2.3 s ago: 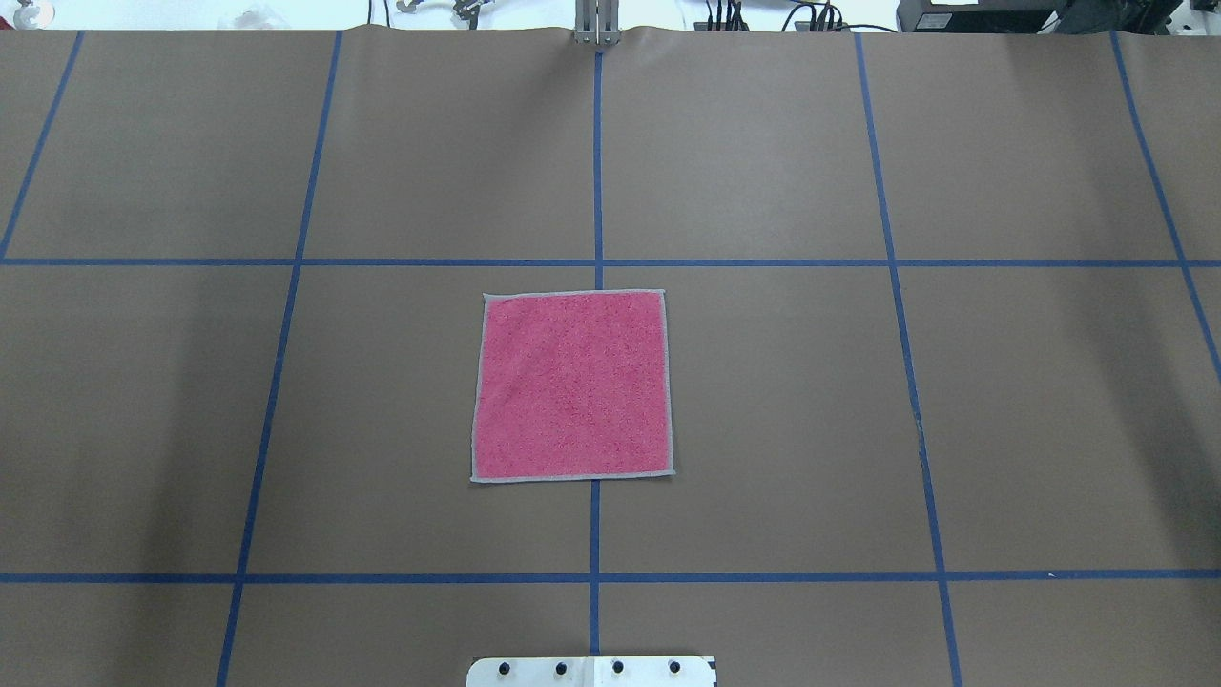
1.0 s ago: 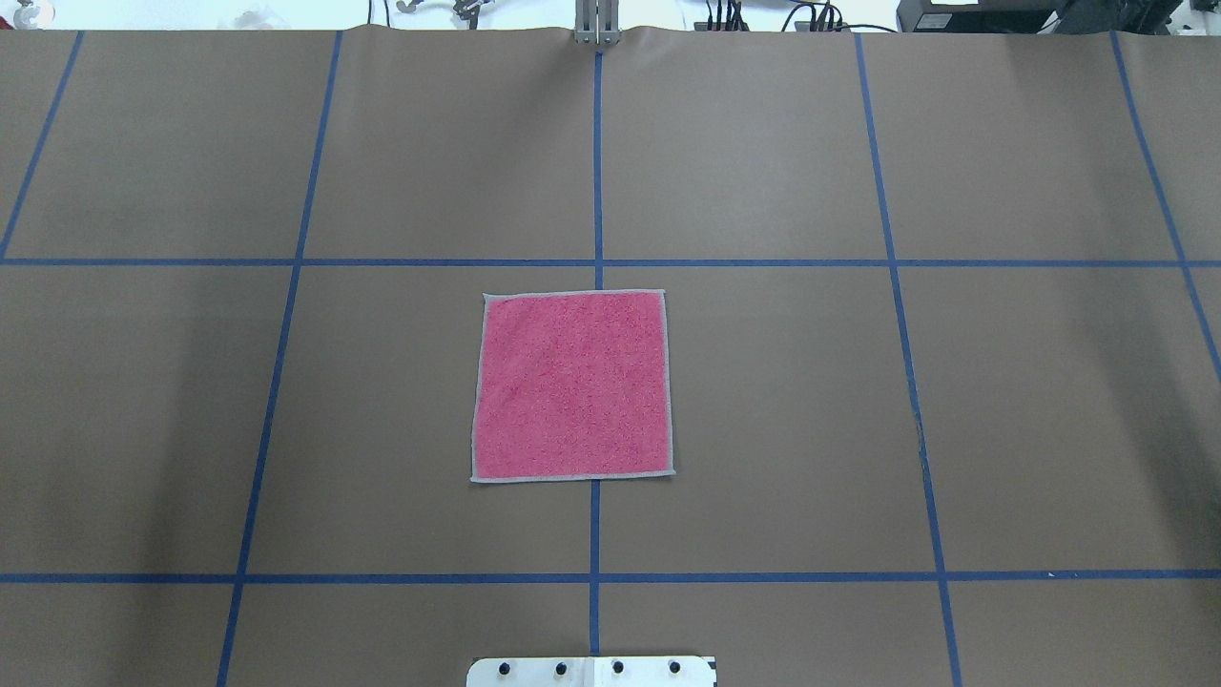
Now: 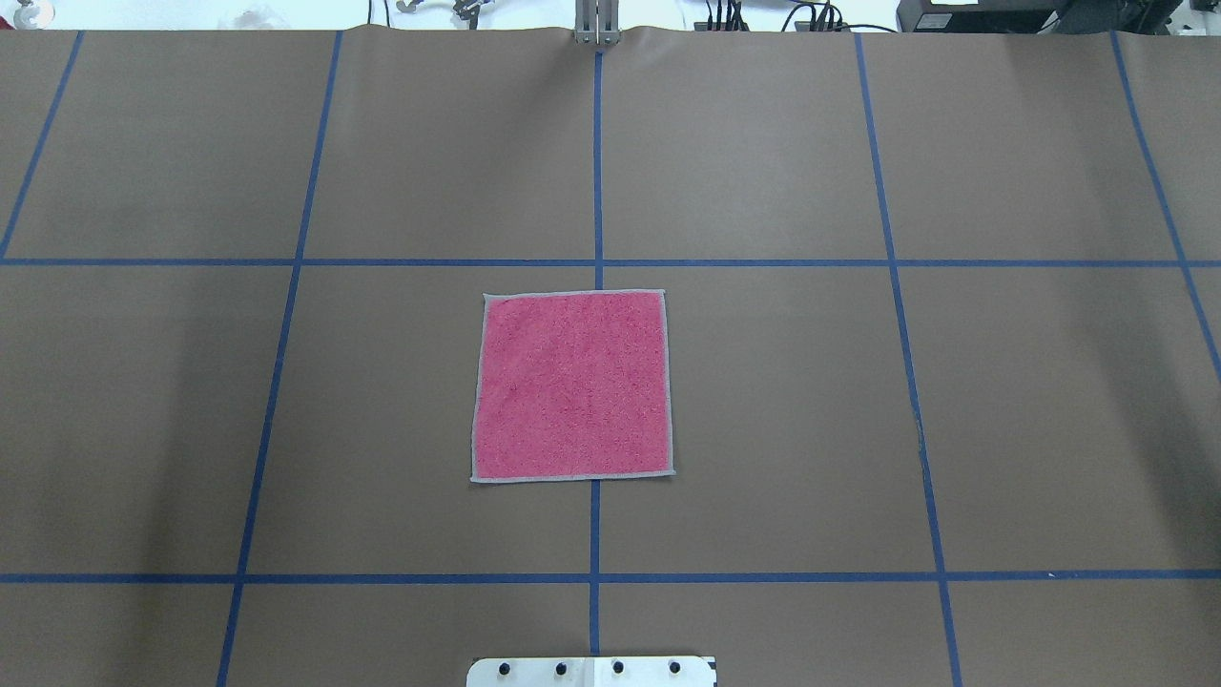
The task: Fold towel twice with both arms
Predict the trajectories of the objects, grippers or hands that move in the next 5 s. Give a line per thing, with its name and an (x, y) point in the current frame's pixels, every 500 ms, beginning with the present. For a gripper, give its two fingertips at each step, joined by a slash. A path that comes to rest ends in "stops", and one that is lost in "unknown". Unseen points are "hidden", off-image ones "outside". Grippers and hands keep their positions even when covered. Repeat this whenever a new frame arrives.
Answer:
robot's left gripper: outside outside outside outside outside outside outside outside (72, 230)/(131, 219) (266, 324)/(328, 310) (380, 416)/(440, 395)
robot's right gripper: outside outside outside outside outside outside outside (1068, 204)/(1130, 207) (915, 225)/(978, 245) (823, 263)/(884, 294) (772, 311)/(826, 354)

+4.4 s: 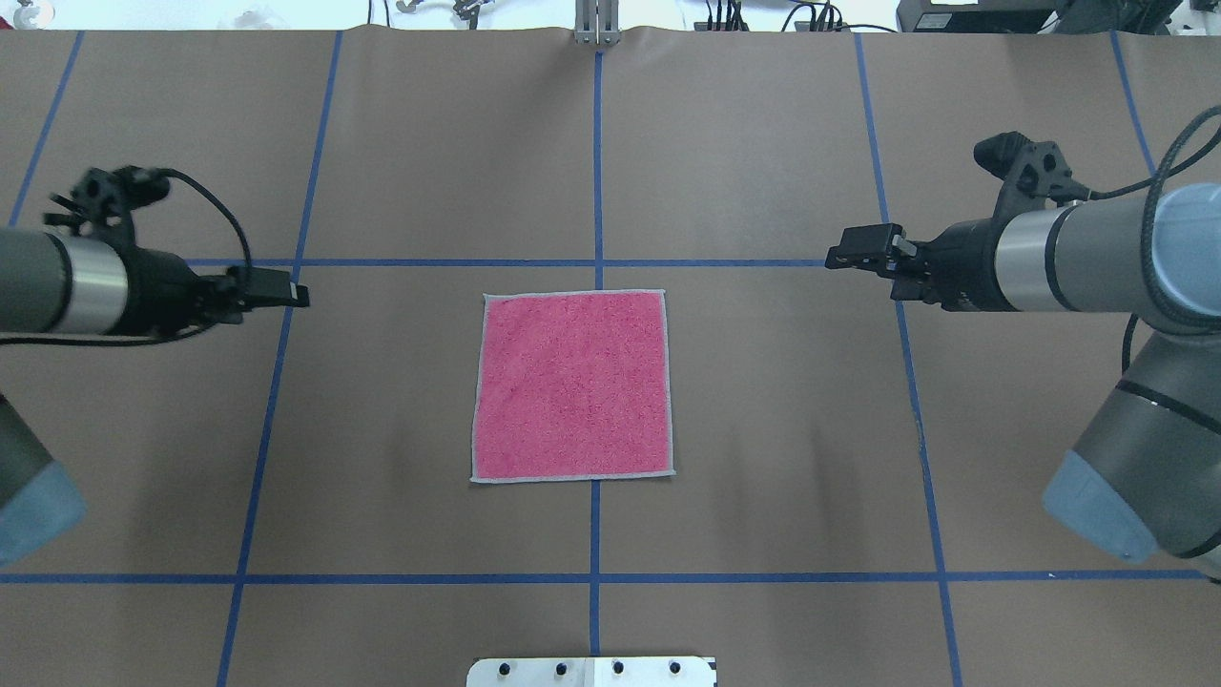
robot's left gripper: (245, 312)/(307, 298) (373, 409)/(433, 389) (424, 454)/(480, 428) (460, 454)/(502, 434) (464, 453)/(498, 437) (465, 459)/(496, 444) (470, 469)/(497, 456) (474, 472)/(496, 462) (480, 470)/(490, 466) stops
robot's right gripper: (830, 259)/(891, 288) (777, 305)/(832, 346) (720, 348)/(774, 392) (693, 359)/(749, 403) (691, 362)/(747, 405) (690, 363)/(746, 406) (690, 363)/(746, 406) (690, 363)/(746, 406) (689, 363)/(746, 406) (689, 366)/(745, 408) (670, 387)/(727, 428)

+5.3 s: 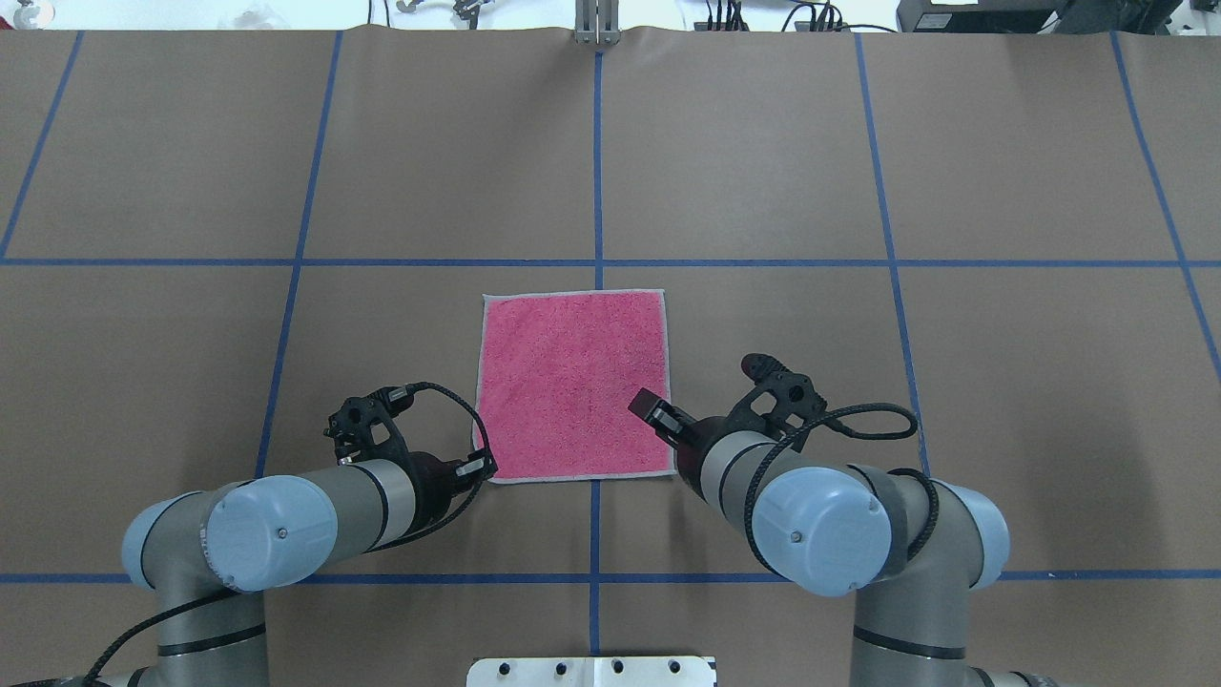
robot's right gripper: (645, 405)/(698, 445) (624, 410)/(661, 450) (641, 425)/(676, 463) (647, 437)/(678, 470) (652, 446)/(684, 479) (652, 451)/(682, 480) (653, 453)/(678, 477) (658, 457)/(669, 469) (659, 459)/(665, 465) (661, 452)/(661, 452) (664, 452)/(664, 453)

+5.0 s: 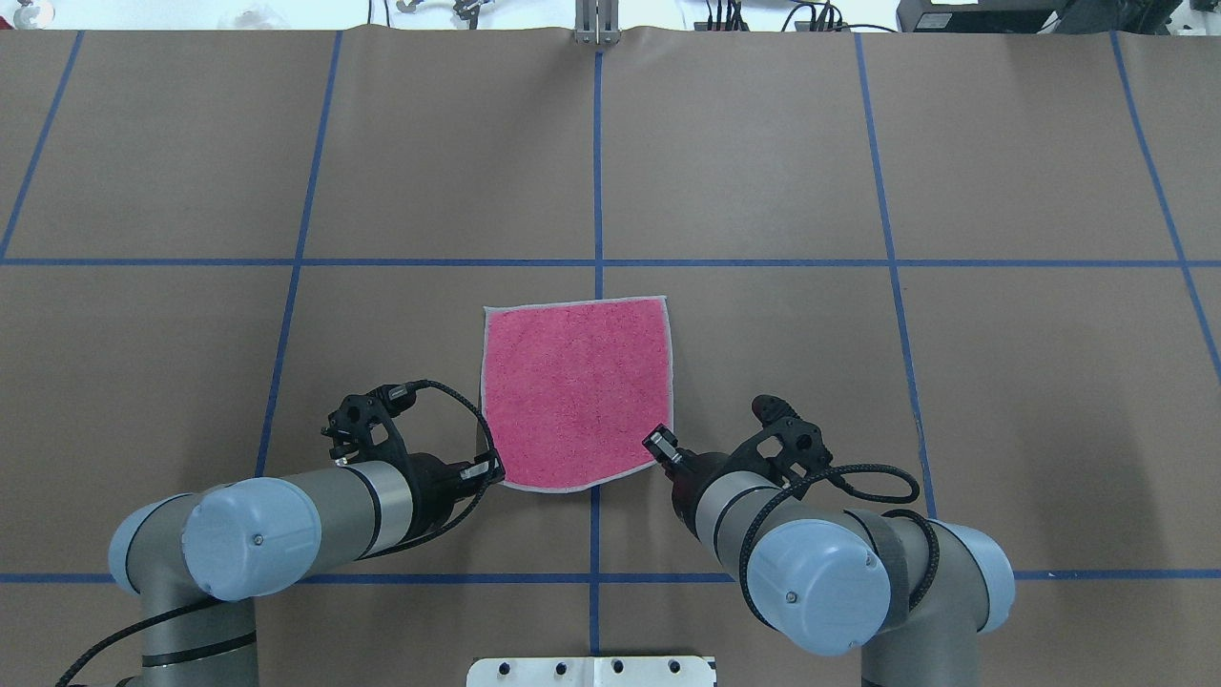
pink and grey towel: (578, 391) (580, 423) (582, 424) (584, 402) (588, 397) (586, 391) (586, 387) (586, 385) (586, 384) (584, 381) (584, 374)
robot's left gripper: (498, 471)/(498, 471) (478, 485)/(479, 485) (477, 478)/(478, 477) (479, 436)/(480, 436) (496, 400)/(496, 400) (499, 374)/(499, 374) (507, 357)/(507, 357) (502, 352)/(502, 352) (496, 351)/(497, 351) (493, 351)/(497, 349) (471, 353)/(519, 328)
robot's right gripper: (664, 453)/(664, 454) (657, 483)/(657, 483) (667, 474)/(667, 475) (682, 435)/(682, 436) (685, 404)/(685, 404) (678, 375)/(678, 376) (684, 363)/(685, 364) (679, 354)/(679, 354) (680, 348)/(680, 348) (668, 329)/(678, 340) (650, 297)/(692, 337)

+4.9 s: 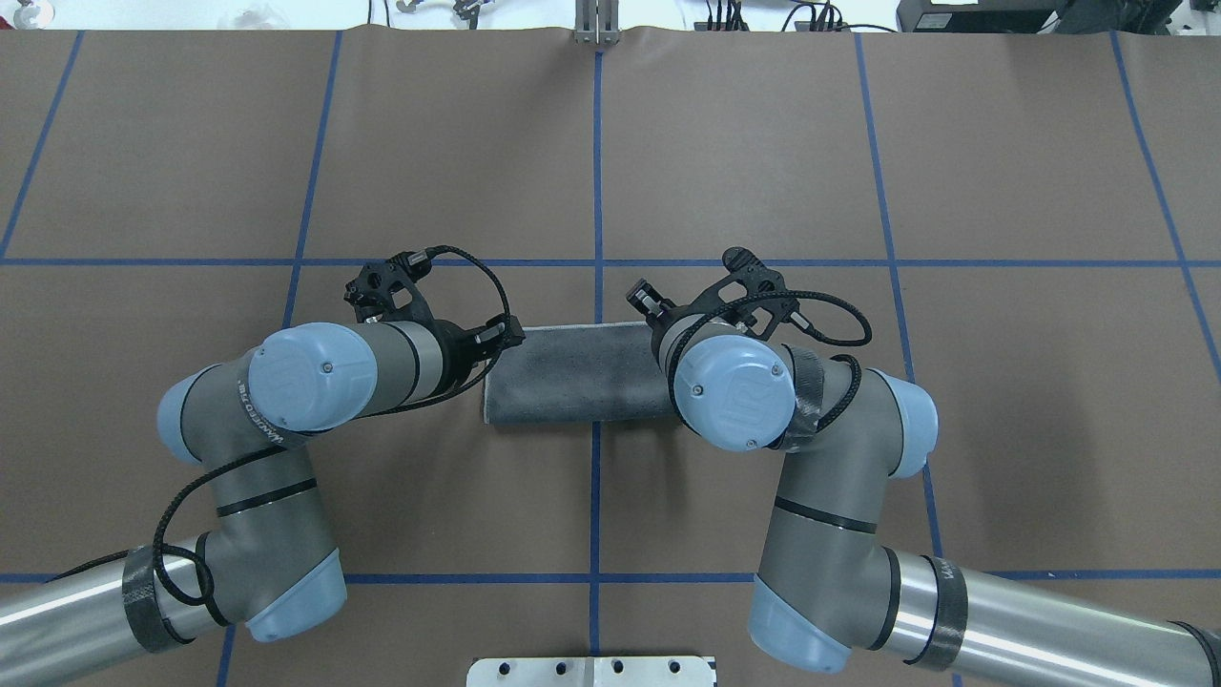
robot's left gripper: (476, 355)/(515, 336) (465, 352)/(523, 323) (450, 367)/(513, 344) (442, 387)/(504, 369) (467, 405)/(503, 393) (478, 422)/(510, 411) (481, 422)/(506, 414) (488, 420)/(499, 416) (494, 417)/(496, 417) (520, 415)/(520, 415) (561, 460)/(562, 460)
robot's right gripper: (652, 304)/(688, 339) (657, 275)/(713, 322) (692, 264)/(760, 296) (718, 267)/(791, 287) stops

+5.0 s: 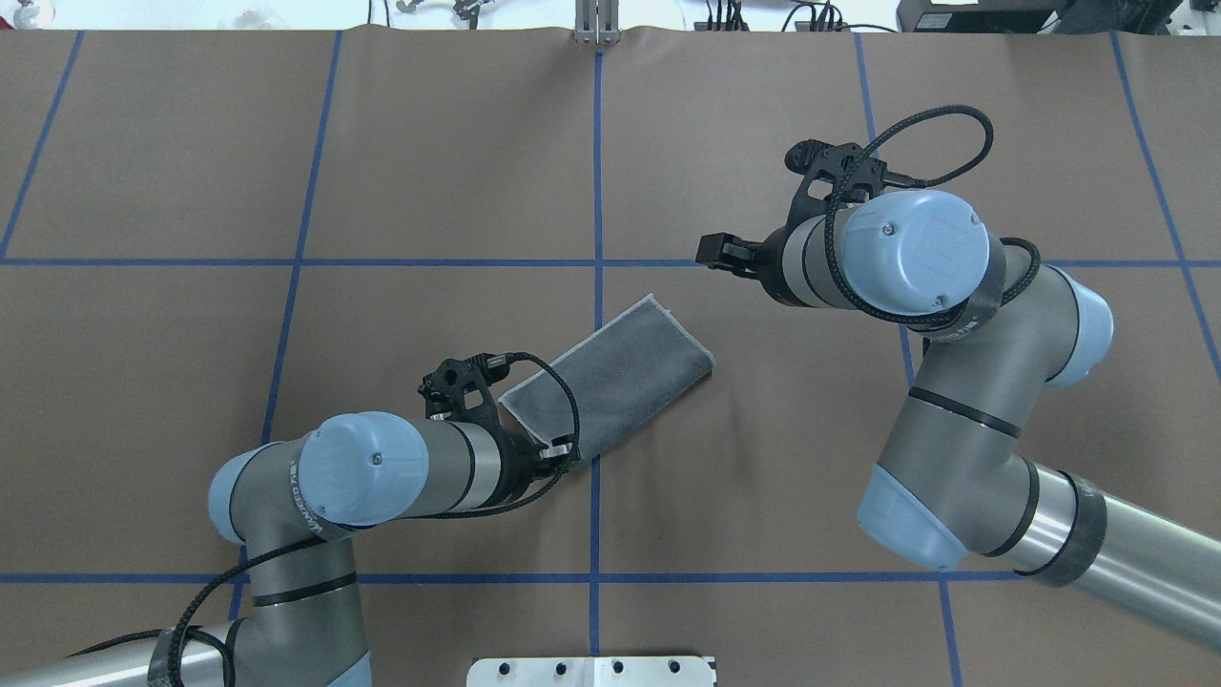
pink and grey towel: (607, 380) (621, 405) (626, 425) (631, 445) (635, 460) stops
robot's left gripper: (563, 461)/(563, 461) (600, 493)/(600, 493) (624, 516)/(624, 515) (642, 533)/(643, 533) (656, 544)/(657, 544) (627, 534)/(687, 522) (572, 469)/(647, 450) (464, 403)/(536, 396) (362, 346)/(432, 347) (295, 302)/(364, 304) (236, 277)/(305, 281)
robot's right gripper: (715, 260)/(788, 280) (716, 260)/(789, 280) (715, 260)/(788, 280) (713, 260)/(786, 280) (714, 260)/(787, 280) (710, 260)/(784, 280) (681, 280)/(755, 298) (662, 330)/(736, 343) (657, 404)/(730, 421) (636, 461)/(702, 495) (627, 510)/(693, 543)

